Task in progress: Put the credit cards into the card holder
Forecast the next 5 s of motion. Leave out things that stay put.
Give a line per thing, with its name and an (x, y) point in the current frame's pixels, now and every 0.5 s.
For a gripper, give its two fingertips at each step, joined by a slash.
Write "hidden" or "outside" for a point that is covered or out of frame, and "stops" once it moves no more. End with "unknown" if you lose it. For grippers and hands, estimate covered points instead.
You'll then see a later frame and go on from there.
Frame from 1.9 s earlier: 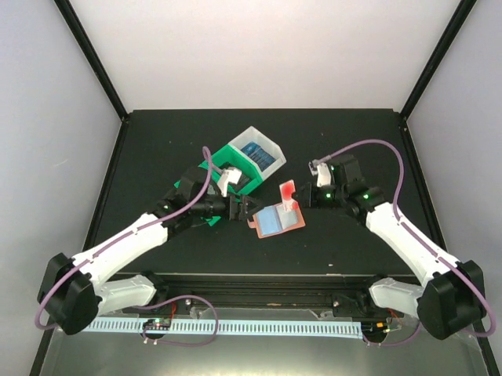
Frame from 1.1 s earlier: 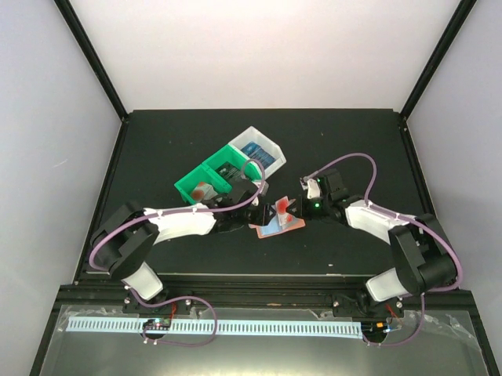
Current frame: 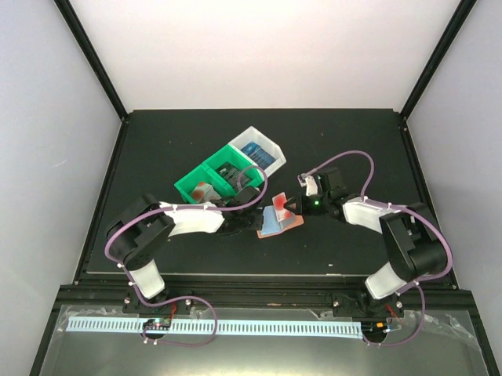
red and white credit card: (282, 207) (281, 215) (278, 218) (278, 219) (278, 219) (277, 219) (276, 220) stops
robot's left gripper: (256, 220)/(259, 220) (257, 219)/(260, 220) (258, 219)/(260, 219) (258, 219)/(262, 219) (258, 219)/(262, 219) (258, 219)/(263, 219) (258, 219)/(264, 219) (256, 224)/(264, 225) stops
robot's right gripper: (285, 206)/(285, 206) (282, 215)/(282, 215) (277, 218)/(277, 218) (274, 219)/(277, 220) (281, 218)/(284, 219) (278, 221)/(278, 221) stops

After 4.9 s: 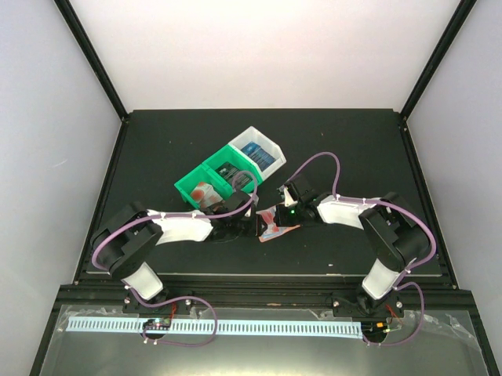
pink card holder: (276, 221) (276, 221) (276, 221) (277, 221) (277, 220) (281, 218) (289, 213) (297, 209) (303, 207) stops
red and white credit card: (273, 221) (273, 221) (273, 221) (272, 222) (270, 225) (276, 219) (285, 214) (295, 208) (307, 201) (312, 203) (312, 203)
robot's left gripper: (257, 227)/(267, 227) (260, 225)/(269, 225) (262, 227)/(270, 226) (264, 229)/(269, 226) (272, 224)/(276, 221) (274, 215)/(278, 213) (276, 213)/(280, 212) (287, 208)/(293, 206) (305, 202)/(312, 202) (313, 202)/(320, 202) (296, 192)/(306, 194)
robot's right gripper: (275, 220)/(275, 220) (275, 220)/(275, 220) (275, 220)/(275, 220) (275, 219)/(275, 219) (274, 218)/(274, 218) (277, 214)/(278, 214) (287, 203)/(291, 203) (304, 193)/(309, 194) (320, 192)/(325, 194) (323, 192)/(329, 195) (311, 192)/(327, 195)

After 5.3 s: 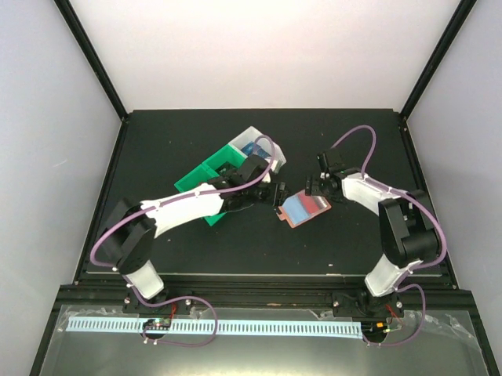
pink card holder: (304, 207) (301, 208) (291, 210) stops
red and white credit card: (312, 203) (309, 204) (300, 209) stops
robot's left gripper: (272, 188)/(289, 192) (237, 186)/(256, 190) (222, 186)/(242, 190) (207, 189)/(225, 196) (201, 193)/(212, 198) (193, 191)/(206, 197) stops
robot's right gripper: (309, 187)/(332, 189) (308, 196)/(323, 199) (308, 208)/(314, 210) (310, 195)/(326, 198) (300, 192)/(315, 194) (261, 189)/(275, 193) (240, 180)/(253, 186) (240, 186)/(254, 191) stops

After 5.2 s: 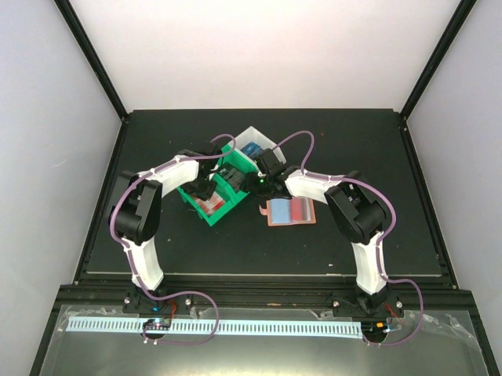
robot's left gripper: (194, 192)/(201, 195) (192, 191)/(198, 194) (193, 188)/(201, 192) (194, 188)/(203, 192) (196, 187)/(201, 190) (192, 182)/(196, 185) (199, 181)/(206, 188) (201, 182)/(205, 187) (199, 181)/(203, 185) (196, 179)/(201, 184) (195, 180)/(202, 185)

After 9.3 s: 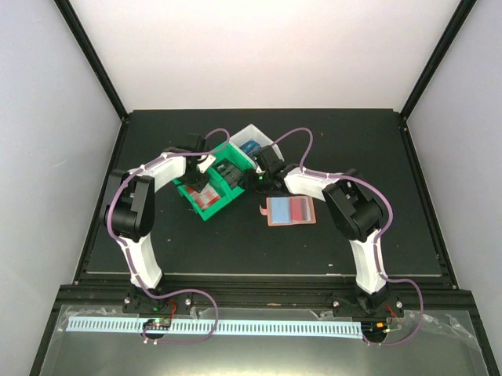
red and white credit card: (203, 194) (202, 193) (202, 193) (202, 193) (202, 193) (201, 192) (199, 190) (199, 188) (198, 188) (198, 188) (209, 173)
robot's left gripper: (191, 179)/(201, 186) (193, 180)/(199, 185) (189, 178)/(194, 182) (189, 176)/(199, 182) (193, 178)/(201, 184) (194, 175)/(199, 179) (192, 171)/(196, 173) (186, 165)/(189, 167) (186, 171)/(189, 174) (192, 172)/(192, 172) (198, 166)/(198, 166)
robot's right gripper: (240, 183)/(252, 187) (239, 183)/(252, 187) (239, 183)/(252, 187) (239, 183)/(252, 187) (239, 183)/(252, 187) (239, 183)/(252, 187) (240, 183)/(252, 187) (242, 186)/(254, 190) (242, 186)/(254, 189) (242, 186)/(255, 189) (243, 177)/(258, 178)

